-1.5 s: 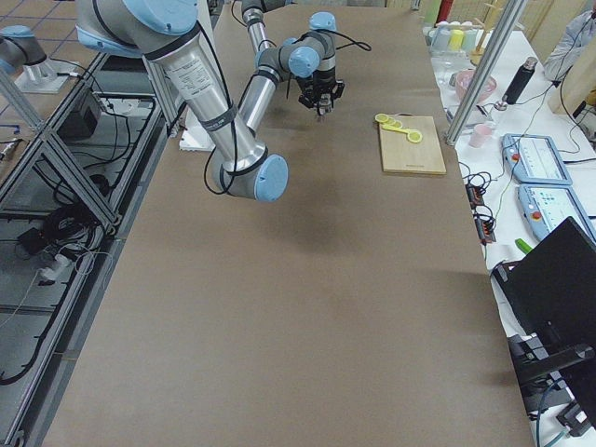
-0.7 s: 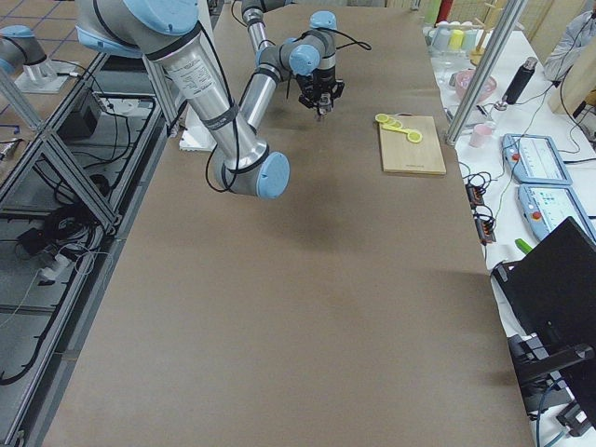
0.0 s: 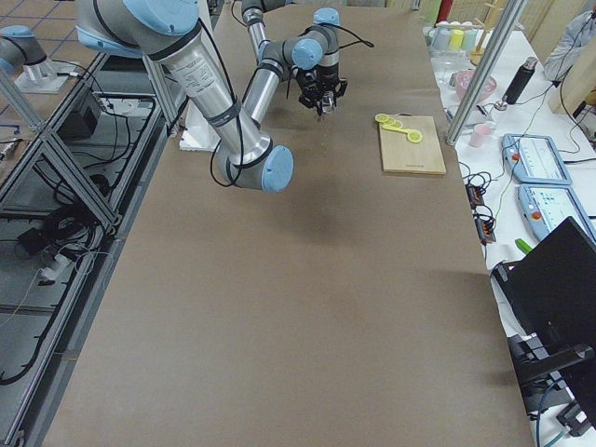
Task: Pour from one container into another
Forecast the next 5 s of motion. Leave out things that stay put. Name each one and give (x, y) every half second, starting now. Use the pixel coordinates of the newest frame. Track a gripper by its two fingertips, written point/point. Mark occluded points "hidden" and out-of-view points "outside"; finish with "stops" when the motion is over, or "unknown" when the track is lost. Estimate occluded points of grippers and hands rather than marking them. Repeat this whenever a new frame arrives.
small clear glass cup: (328, 102) (328, 102) (329, 102) (327, 98) (325, 95) (332, 97) (341, 103) (350, 117) (358, 130) (359, 144) (359, 153)
steel jigger: (320, 109) (320, 109) (320, 109) (320, 109) (320, 109) (322, 108) (325, 105) (334, 96) (343, 89) (350, 83) (356, 76)
robot's left gripper: (325, 115)/(320, 116) (325, 115)/(320, 116) (325, 115)/(320, 116) (325, 115)/(320, 117) (325, 115)/(320, 117) (325, 115)/(320, 116) (329, 111)/(325, 113) (341, 100)/(337, 102) (348, 91)/(344, 93) (356, 86)/(352, 88) (359, 82)/(356, 85)
robot's right gripper: (322, 110)/(333, 107) (323, 110)/(335, 107) (324, 110)/(336, 107) (322, 107)/(334, 105) (319, 101)/(331, 98) (324, 101)/(336, 99) (334, 109)/(347, 107) (342, 120)/(355, 118) (351, 132)/(365, 130) (352, 141)/(367, 141) (353, 158)/(368, 160)

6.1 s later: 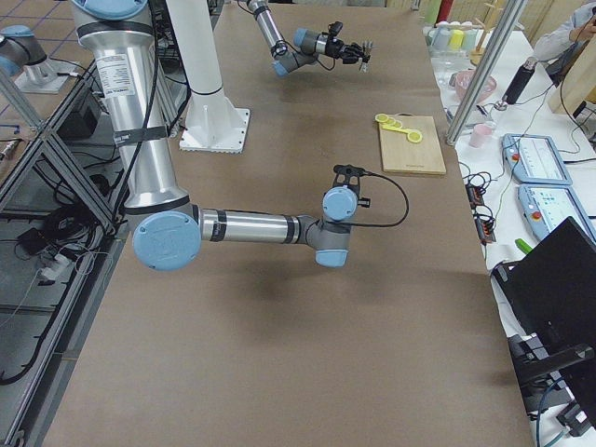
steel jigger: (366, 57) (369, 53) (368, 47) (366, 42) (365, 41) (364, 46) (363, 52) (359, 59) (354, 66) (350, 74) (347, 77)
robot's left gripper: (369, 60)/(367, 62) (372, 56)/(371, 58) (375, 46)/(374, 49) (369, 41)/(370, 43) (367, 41)/(368, 43) (366, 46)/(368, 48) (364, 53)/(366, 54) (362, 61)/(363, 63) (357, 69)/(359, 71) (351, 75)/(352, 78) (348, 79)/(349, 82)
robot's right gripper: (342, 198)/(356, 200) (334, 207)/(347, 208) (337, 207)/(350, 209) (330, 203)/(344, 204) (321, 203)/(334, 204) (320, 205)/(333, 206) (320, 207)/(333, 208) (321, 205)/(334, 206) (323, 203)/(337, 204) stops

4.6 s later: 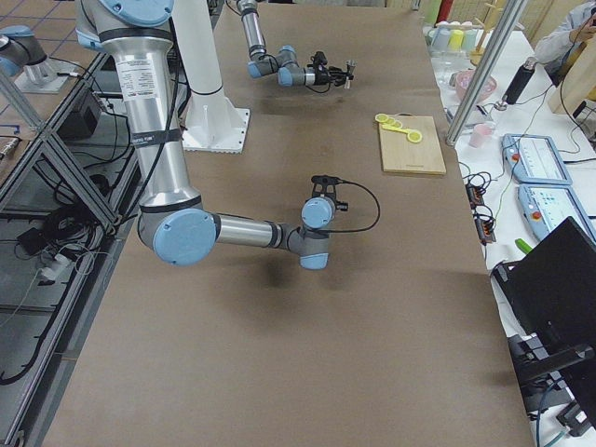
robot's left gripper: (351, 76)/(352, 78) (347, 80)/(349, 82) (346, 81)/(347, 83) (345, 81)/(346, 84) (340, 77)/(345, 88) (337, 73)/(341, 84) (329, 62)/(332, 73) (332, 54)/(334, 67) (356, 41)/(354, 57) (379, 34)/(373, 52) (383, 33)/(377, 46)
robot's right gripper: (322, 203)/(338, 204) (322, 202)/(340, 203) (324, 194)/(345, 195) (339, 187)/(362, 189) (365, 183)/(392, 190) (380, 196)/(406, 211) (384, 225)/(401, 252) (364, 269)/(366, 302) (330, 297)/(324, 331) (308, 297)/(304, 331) (315, 305)/(313, 339)

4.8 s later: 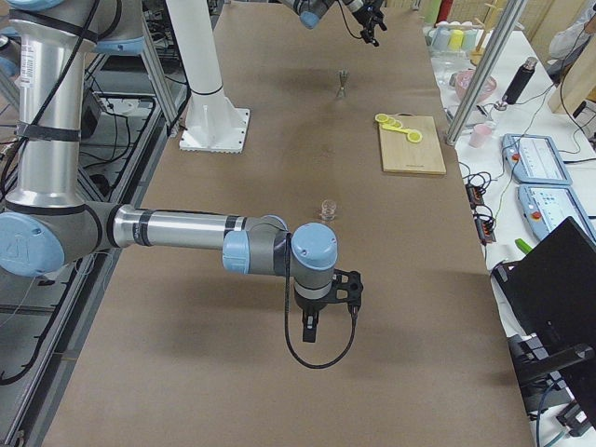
robot's left gripper: (384, 33)/(376, 48) (378, 31)/(373, 42) (357, 28)/(356, 36) (343, 4)/(344, 9) outside outside outside outside stops
robot's right gripper: (312, 301)/(310, 335) (322, 308)/(321, 343) (324, 308)/(324, 342) (324, 302)/(324, 337) stops

